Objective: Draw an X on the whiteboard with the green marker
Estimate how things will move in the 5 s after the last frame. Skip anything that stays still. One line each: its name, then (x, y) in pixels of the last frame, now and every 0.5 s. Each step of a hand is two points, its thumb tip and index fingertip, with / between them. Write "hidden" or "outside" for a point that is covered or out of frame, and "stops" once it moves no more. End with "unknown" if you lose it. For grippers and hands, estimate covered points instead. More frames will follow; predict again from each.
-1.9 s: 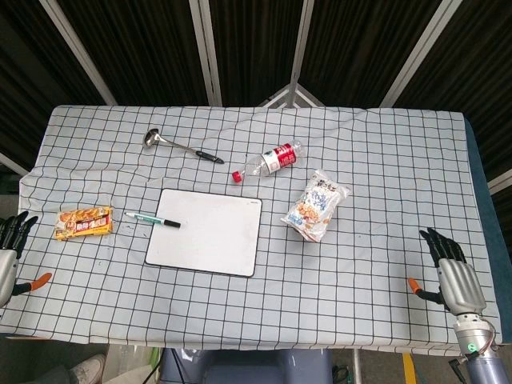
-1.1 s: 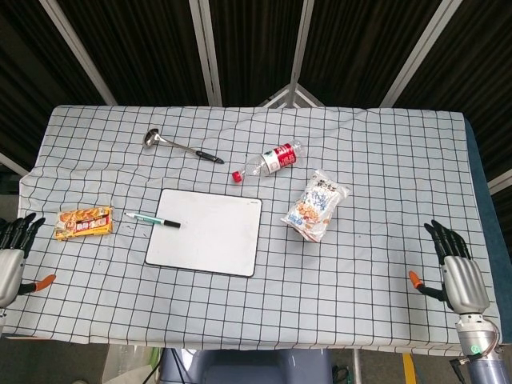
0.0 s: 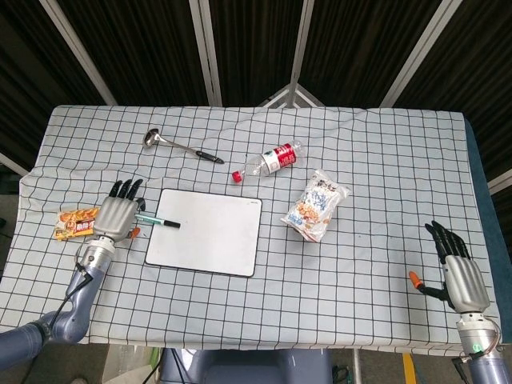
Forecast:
green marker with black cap: (153, 220) (153, 220) (154, 221) (178, 215) (213, 227) (231, 233) (228, 231) (206, 217) (193, 199) (217, 212) (228, 219)
left robot hand: (139, 229)/(142, 210) (154, 226)/(157, 214) (158, 225)/(159, 218) (185, 219)/(185, 213) (217, 231)/(217, 224) (233, 237)/(233, 231) (229, 235)/(229, 228) (208, 220)/(207, 214) (194, 203)/(194, 196) (218, 215)/(218, 209) (228, 223)/(228, 216)

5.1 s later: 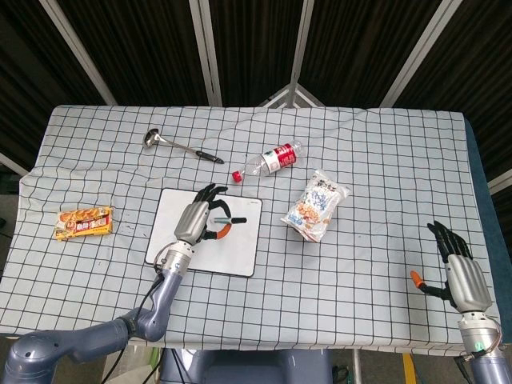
green marker with black cap: (229, 220) (214, 227) (188, 232) (200, 227) (221, 227) (230, 227) (234, 226) (237, 224) (216, 212) (164, 211) (157, 214)
left robot hand: (230, 224)/(230, 218) (215, 231)/(215, 224) (191, 235)/(190, 229) (202, 230)/(201, 224) (224, 231)/(223, 224) (232, 231)/(232, 224) (236, 230)/(235, 224) (238, 228)/(238, 221) (219, 217)/(219, 210) (163, 214)/(165, 208) (158, 218)/(158, 210)

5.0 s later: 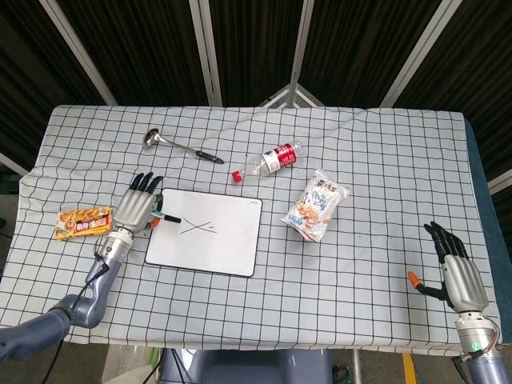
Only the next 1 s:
left robot hand: (158, 218)/(158, 210) (148, 221)/(153, 196) (121, 239)/(119, 189)

